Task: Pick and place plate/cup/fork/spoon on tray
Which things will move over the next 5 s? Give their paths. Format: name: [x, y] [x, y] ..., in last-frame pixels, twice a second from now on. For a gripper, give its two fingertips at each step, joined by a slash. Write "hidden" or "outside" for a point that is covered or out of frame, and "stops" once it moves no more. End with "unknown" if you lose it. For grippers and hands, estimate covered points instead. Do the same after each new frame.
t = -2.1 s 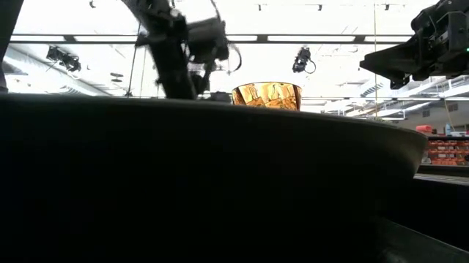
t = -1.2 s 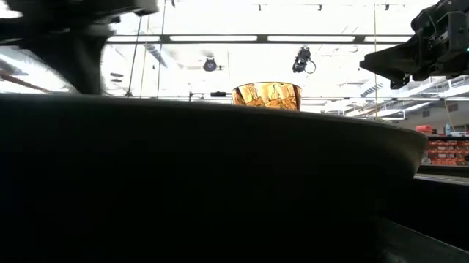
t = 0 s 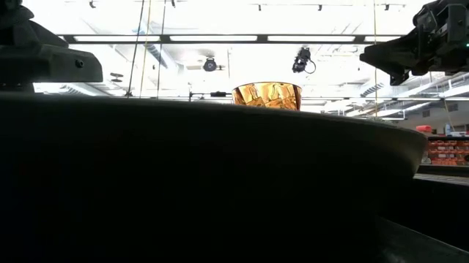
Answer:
robot's left gripper: outside outside/[18, 148] [102, 131]/[110, 135] [143, 138]/[144, 138] [154, 153]/[156, 154] [155, 163]/[162, 163] [157, 162]/[163, 162] [151, 168]/[162, 168] [152, 172]/[157, 172] [155, 160]/[158, 160] [132, 132]/[136, 133]

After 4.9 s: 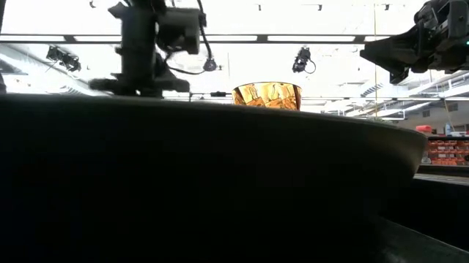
robot's left gripper: [138, 134]/[142, 135] [63, 135]/[69, 136] outside outside outside [86, 100]/[97, 90] [172, 49]/[180, 49] [215, 72]/[212, 76] outside outside outside
robot's right gripper: [364, 48]/[359, 54] [364, 47]/[359, 53] [364, 45]/[359, 51] [364, 44]/[359, 51] [364, 45]/[359, 51] [364, 45]/[359, 51] [364, 45]/[359, 51] [364, 45]/[359, 51] [364, 63]/[359, 67] [364, 71]/[360, 75] [364, 71]/[360, 75]

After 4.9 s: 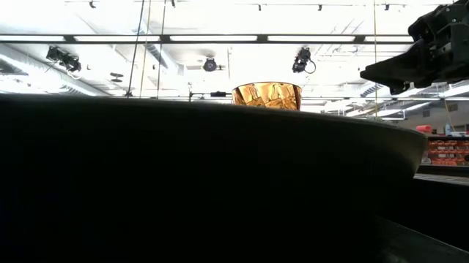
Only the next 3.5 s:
robot's left gripper: outside outside outside [104, 41]/[99, 35] [108, 54]/[102, 50] stops

